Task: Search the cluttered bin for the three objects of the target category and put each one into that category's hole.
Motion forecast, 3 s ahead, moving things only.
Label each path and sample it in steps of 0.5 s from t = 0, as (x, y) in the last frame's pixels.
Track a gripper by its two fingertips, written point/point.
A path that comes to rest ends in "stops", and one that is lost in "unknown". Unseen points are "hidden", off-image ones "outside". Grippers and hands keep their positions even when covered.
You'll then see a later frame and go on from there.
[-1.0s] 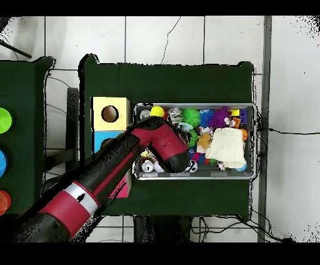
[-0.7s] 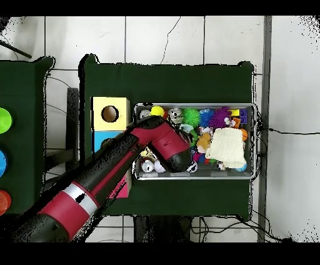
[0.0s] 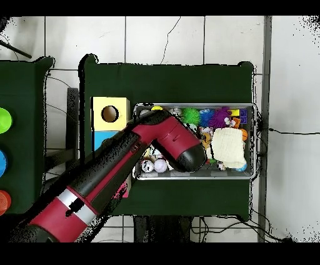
robot gripper: (176, 149)/(186, 140) (193, 154)/(204, 144) (208, 167)/(220, 156) (214, 187)/(226, 176) (215, 195)/(227, 184) stops

